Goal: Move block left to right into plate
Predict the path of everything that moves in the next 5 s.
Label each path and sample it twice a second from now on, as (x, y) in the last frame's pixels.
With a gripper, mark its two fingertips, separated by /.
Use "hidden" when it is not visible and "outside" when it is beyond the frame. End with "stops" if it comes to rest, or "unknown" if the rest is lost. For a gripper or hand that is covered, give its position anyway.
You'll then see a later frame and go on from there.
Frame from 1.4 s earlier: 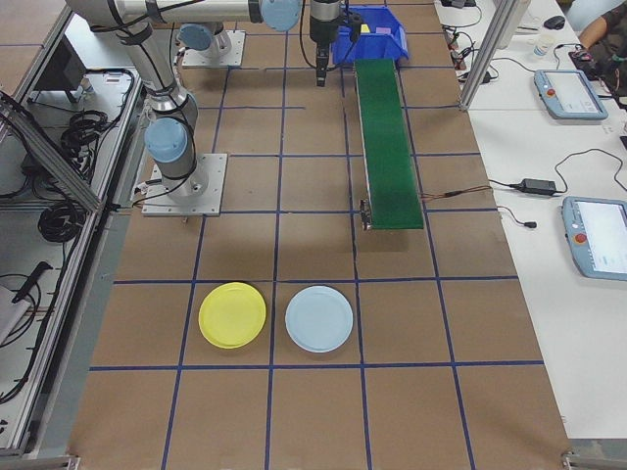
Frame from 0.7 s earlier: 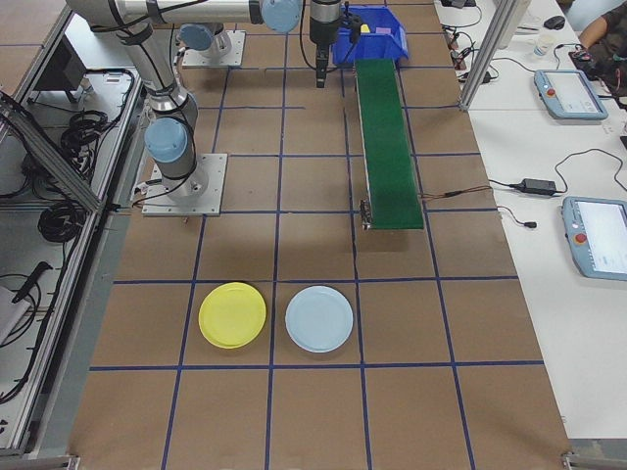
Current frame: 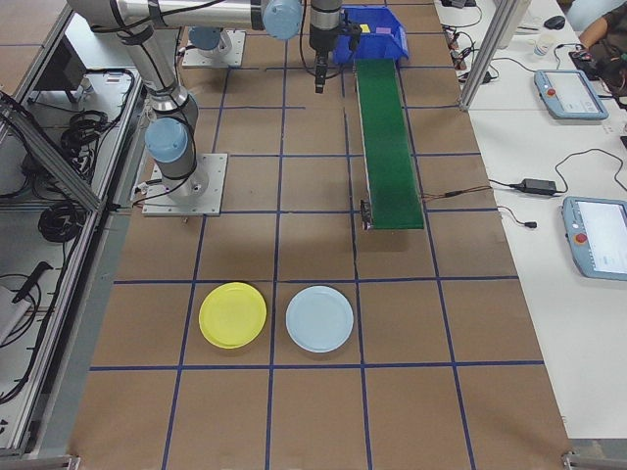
purple block: (383, 33) (383, 33) (383, 33) (383, 29) (382, 21) (381, 17) (379, 33) (377, 50) (375, 65) (377, 70) (378, 76)
robot's left gripper: outside (377, 5)/(380, 17) (385, 23)/(387, 35) (389, 37)/(389, 45) (389, 28)/(389, 35) (388, 10)/(388, 19) (386, 37)/(387, 45) (380, 54)/(380, 68) (383, 41)/(384, 55) (377, 17)/(378, 31) (368, 1)/(373, 14)

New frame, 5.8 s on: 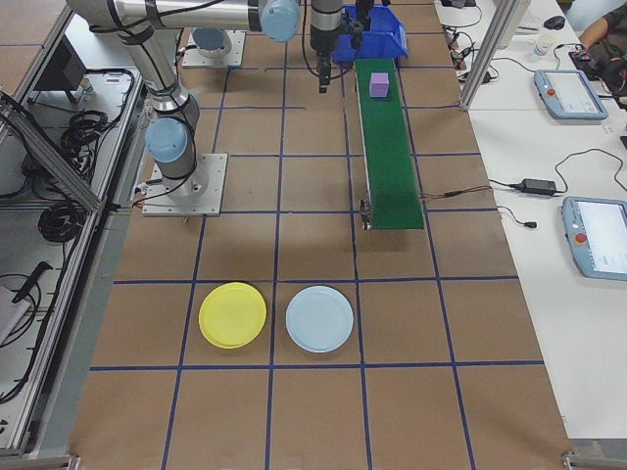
purple block: (379, 85) (380, 91) (381, 97) (382, 103) (383, 109) (383, 116) (384, 122) (386, 129) (387, 137) (388, 146) (385, 167)
robot's left gripper: (362, 28)/(366, 40) (363, 37)/(364, 41) (366, 29)/(367, 32) (372, 12)/(373, 15) (375, 49)/(375, 52) (374, 65)/(374, 69) (376, 55)/(375, 70) (378, 45)/(376, 60) (360, 0)/(358, 16) outside/(335, 2) outside
robot's right gripper: (321, 72)/(323, 92) (322, 75)/(324, 96) (325, 76)/(326, 97) (350, 82)/(351, 104) (377, 88)/(376, 110) (388, 98)/(386, 121) (392, 107)/(389, 130) (397, 111)/(393, 134) (393, 127)/(391, 138) (396, 142)/(396, 148) (392, 163)/(393, 169)

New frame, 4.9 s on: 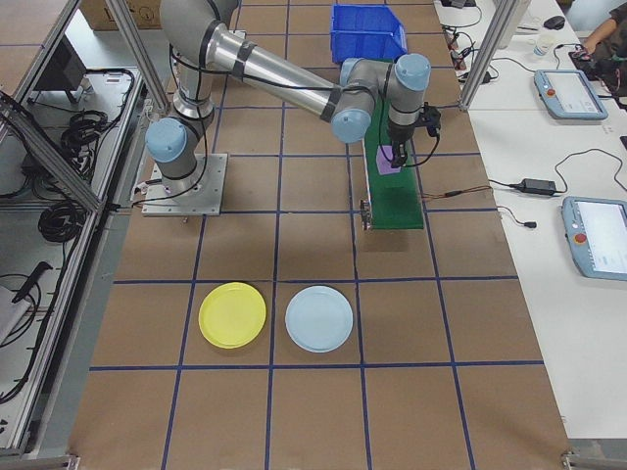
purple block: (389, 160) (354, 223) (322, 273) (298, 313) (305, 313) (311, 316) stops
yellow block: hidden (378, 88) (379, 93) (380, 98) (381, 105) (382, 111) (384, 118) (385, 126) (386, 133) (387, 140) (388, 146)
robot's right gripper: (394, 157)/(396, 164) (360, 219)/(362, 227) (309, 282)/(311, 292) (299, 304)/(303, 319) (308, 293)/(316, 325) (320, 283)/(326, 315) (352, 203)/(356, 232) (374, 139)/(374, 164) (381, 123)/(376, 147) (388, 122)/(381, 145) (394, 125)/(386, 148)

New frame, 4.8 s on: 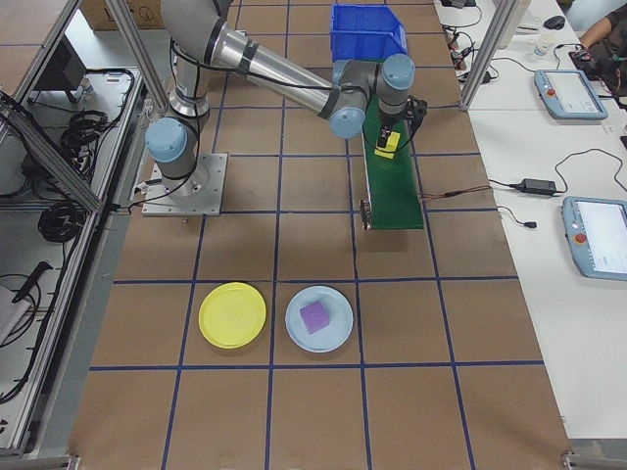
yellow block: (387, 144) (389, 149) (382, 160) (374, 172) (325, 243) (281, 277) (240, 297) (223, 307) (227, 307) (231, 306) (233, 305)
robot's right gripper: (392, 122)/(384, 146) (391, 138)/(387, 154) (390, 149)/(389, 158) (374, 165)/(375, 174) (325, 239)/(326, 252) (255, 288)/(255, 302) (228, 292)/(226, 305) (230, 287)/(225, 316) (233, 289)/(227, 322) (254, 276)/(249, 309) (323, 204)/(325, 232)

